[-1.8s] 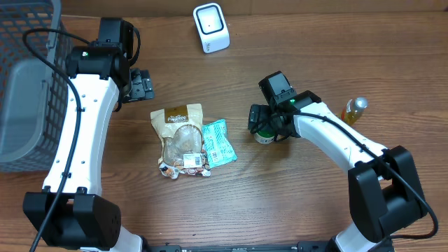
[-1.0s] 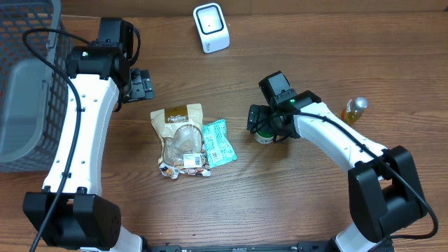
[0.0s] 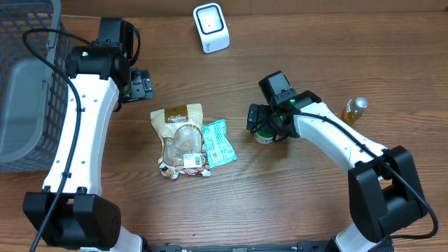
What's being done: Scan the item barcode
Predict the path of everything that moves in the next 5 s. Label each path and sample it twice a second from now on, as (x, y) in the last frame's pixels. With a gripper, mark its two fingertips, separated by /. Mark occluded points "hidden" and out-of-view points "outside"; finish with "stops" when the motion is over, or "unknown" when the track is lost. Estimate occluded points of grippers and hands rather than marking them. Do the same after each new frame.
white jar with green lid: (265, 131) (265, 131) (265, 133) (266, 121) (262, 121) (260, 124) (260, 124) (259, 124) (258, 125) (255, 124) (273, 100)
robot's right gripper: (255, 122)/(286, 127) (256, 124)/(285, 129) (259, 126)/(280, 130) (261, 113)/(280, 121) (253, 112)/(264, 120) (253, 114)/(264, 122) (253, 114)/(264, 122) (251, 113)/(261, 124) (251, 112)/(261, 131) (249, 111)/(257, 131) (275, 93)/(289, 106)

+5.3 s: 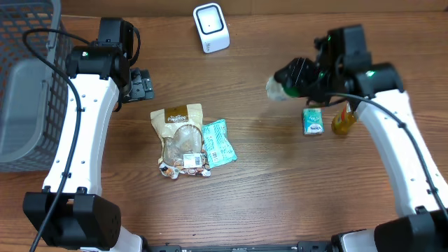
white jar with green lid: (283, 86) (270, 13) (223, 7) (213, 8) (212, 3) (214, 10) (223, 4) hidden (295, 114) (290, 130) (290, 130)
robot's right gripper: (279, 75)/(296, 83) (256, 23)/(279, 20) (220, 13)/(239, 8) (214, 12)/(231, 8) (213, 6)/(230, 1) (216, 14)/(233, 10) (222, 5)/outside (288, 54)/(310, 54) (287, 112)/(306, 113) (285, 126)/(303, 128) (279, 124)/(310, 127)

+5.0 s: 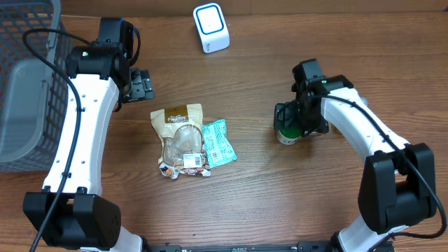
white jar with green lid: (290, 130) (290, 130) (290, 130) (290, 130) (290, 130) hidden hidden hidden (308, 118) stops
small green tissue pack: hidden hidden (313, 121) (313, 121) hidden (313, 121) hidden hidden (323, 115) stops
robot's right gripper: (279, 124)/(310, 127) (281, 103)/(316, 106) (282, 100)/(319, 104) (260, 114)/(297, 112) (243, 129)/(275, 126) (249, 137)/(280, 135) (266, 132)/(297, 134) (271, 128)/(302, 131) (232, 135)/(258, 132) (223, 140)/(242, 136) (223, 135)/(241, 132)

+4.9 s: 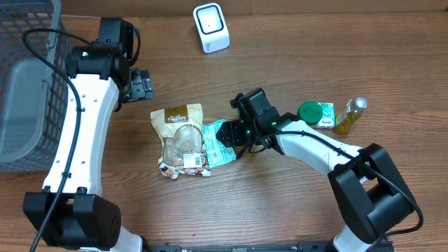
flat teal packet: (218, 143) (218, 143) (228, 141) (244, 132) stops
robot's right gripper: (223, 135)/(241, 132) (228, 136)/(236, 135) (232, 136)/(233, 135) (255, 127)/(258, 127) (248, 119)/(271, 122) (251, 132)/(274, 135) (246, 139)/(269, 147) (227, 153)/(251, 157) (231, 153)/(258, 159) (245, 132)/(274, 138) (239, 143)/(267, 149)

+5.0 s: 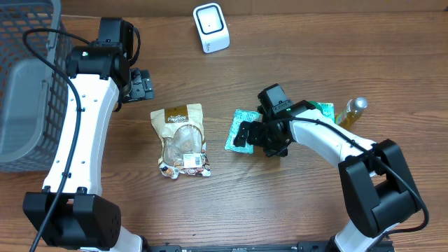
robot's right gripper: (239, 143)/(267, 149) (223, 151)/(251, 155) (223, 139)/(252, 144) (238, 119)/(268, 122) (242, 114)/(272, 117) (243, 113)/(273, 116) (247, 111)/(269, 113) (253, 115)/(272, 118) (255, 116)/(268, 119) (254, 120)/(262, 122) (254, 121)/(257, 121)

